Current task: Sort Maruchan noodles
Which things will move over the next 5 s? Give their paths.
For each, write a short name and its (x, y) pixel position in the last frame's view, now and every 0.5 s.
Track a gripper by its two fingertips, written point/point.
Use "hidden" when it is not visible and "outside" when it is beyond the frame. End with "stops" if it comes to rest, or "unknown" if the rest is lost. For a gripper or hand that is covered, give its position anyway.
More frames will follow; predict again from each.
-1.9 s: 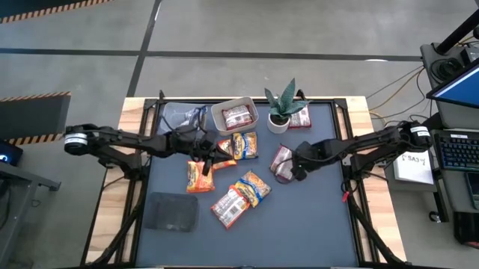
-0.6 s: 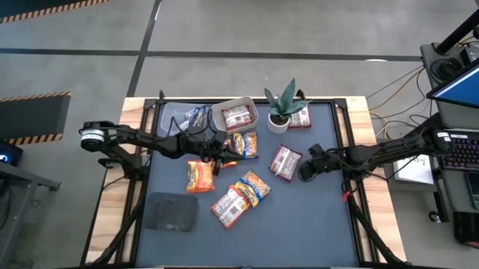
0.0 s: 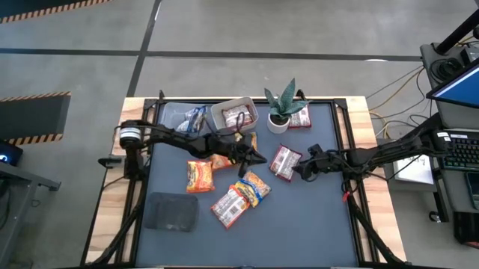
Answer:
dark red noodle packet: (285, 162) (285, 162) (285, 162) (285, 162) (284, 161) (282, 160) (279, 159) (279, 159) (277, 158) (273, 154) (269, 150)
robot's left gripper: (266, 161)/(266, 161) (272, 167)/(272, 167) (274, 172)/(274, 172) (273, 171)/(273, 171) (270, 169)/(270, 169) (268, 169)/(268, 169) (266, 169)/(266, 169) (266, 169)/(266, 169) (268, 169)/(268, 169) (268, 174)/(268, 174) (256, 164)/(256, 164)
robot's right gripper: (292, 168)/(299, 164) (289, 165)/(296, 160) (289, 166)/(296, 163) (289, 165)/(296, 163) (290, 162)/(299, 159) (282, 163)/(290, 159) (273, 166)/(279, 161) (274, 164)/(278, 161) (275, 163)/(278, 161) (276, 162)/(278, 160) (274, 156)/(276, 154)

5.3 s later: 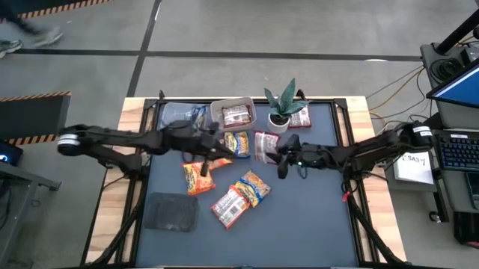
dark red noodle packet: (266, 147) (251, 123) (228, 111) (231, 108) (234, 113) (237, 114) stops
robot's left gripper: (234, 155)/(234, 155) (206, 136)/(206, 136) (195, 134)/(195, 134) (196, 135)/(196, 135) (197, 136)/(197, 136) (197, 136)/(197, 136) (199, 137)/(199, 137) (200, 137)/(200, 137) (208, 141)/(208, 141) (220, 164)/(220, 164) (226, 168)/(226, 168)
robot's right gripper: (266, 153)/(268, 149) (254, 131)/(256, 126) (237, 115)/(238, 110) (240, 108)/(240, 104) (242, 112)/(243, 106) (240, 119)/(242, 111) (239, 120)/(240, 120) (239, 120)/(239, 119) (244, 144)/(244, 144) (259, 168)/(259, 168) (266, 171)/(266, 171)

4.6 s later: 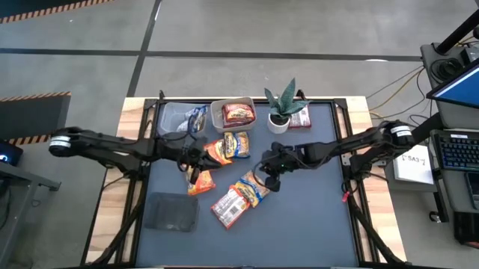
orange noodle packet: (216, 154) (216, 154) (216, 154) (216, 154) (216, 154) (216, 154) (216, 154) (218, 154) (219, 155) (223, 157) (225, 159)
robot's left gripper: (222, 166)/(222, 166) (226, 168)/(226, 168) (225, 168)/(225, 168) (224, 157)/(224, 163) (228, 161)/(228, 168) (227, 157)/(228, 162) (229, 163)/(229, 163) (218, 162)/(218, 162) (212, 161)/(212, 161) (223, 172)/(223, 172) (221, 172)/(221, 172)
robot's right gripper: (260, 171)/(260, 170) (273, 166)/(273, 165) (278, 155)/(279, 154) (272, 156)/(272, 156) (273, 157)/(273, 157) (271, 157)/(271, 157) (256, 154)/(256, 154) (243, 159)/(245, 154) (231, 166)/(235, 160) stops

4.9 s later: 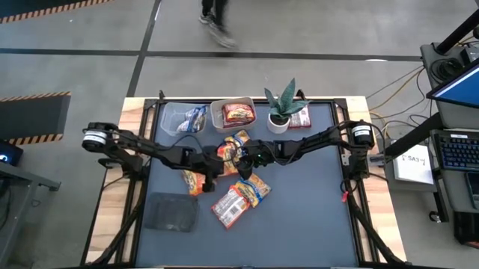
orange noodle packet: (225, 159) (224, 160) (223, 161) (222, 161) (221, 161) (220, 162) (219, 165) (218, 169) (219, 172) (219, 172) (226, 169)
robot's left gripper: (223, 173)/(223, 173) (216, 164)/(216, 164) (215, 166)/(215, 166) (215, 167)/(215, 167) (215, 167)/(215, 167) (216, 167)/(216, 167) (218, 159)/(218, 159) (213, 154)/(215, 164) (212, 156)/(215, 169) (218, 162)/(220, 171) (220, 163)/(221, 167)
robot's right gripper: (234, 165)/(239, 159) (233, 166)/(238, 161) (230, 164)/(235, 159) (227, 160)/(231, 155) (219, 163)/(222, 158) (220, 161)/(222, 159) (222, 163)/(222, 163) (221, 167)/(221, 167) (221, 170)/(221, 169) (221, 170)/(221, 169) (224, 169)/(225, 162)

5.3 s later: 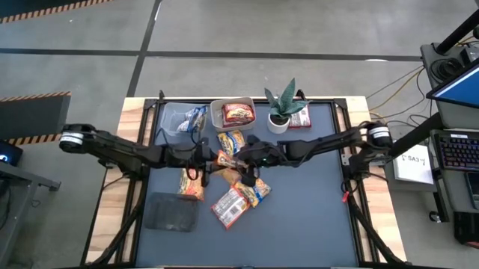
orange noodle packet: (230, 167) (206, 180) (172, 211) (161, 223) (165, 216) (167, 211) (167, 209) (166, 209) (163, 209) (162, 209) (166, 209)
robot's left gripper: (227, 162)/(227, 167) (203, 170)/(203, 175) (172, 195)/(175, 198) (162, 206)/(167, 210) (166, 202)/(170, 206) (167, 194)/(172, 198) (166, 198)/(170, 202) (165, 198)/(169, 202) (164, 198)/(168, 202) (158, 200)/(165, 207) (160, 203)/(165, 211)
robot's right gripper: (233, 166)/(235, 155) (249, 165)/(251, 154) (249, 161)/(250, 150) (250, 148)/(252, 137) (251, 147)/(253, 136) (250, 141)/(253, 129) stops

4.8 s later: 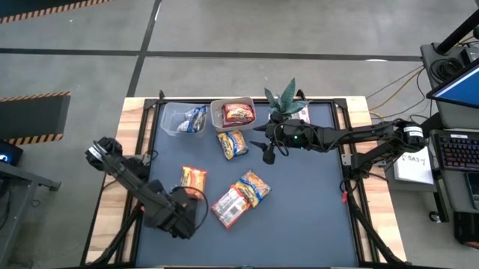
orange noodle packet: (165, 209) (169, 209) (169, 210) (169, 210) (167, 211) (165, 211) (163, 211) (161, 212) (155, 213) (150, 213) (150, 213)
robot's left gripper: (161, 201)/(166, 210) (167, 203)/(172, 210) (163, 196)/(166, 201) (152, 199)/(157, 208) (155, 199)/(160, 206) (154, 207)/(154, 207) (152, 209)/(152, 209) (182, 208)/(182, 208) (167, 212)/(167, 212) (165, 214)/(165, 214) (195, 188)/(195, 188)

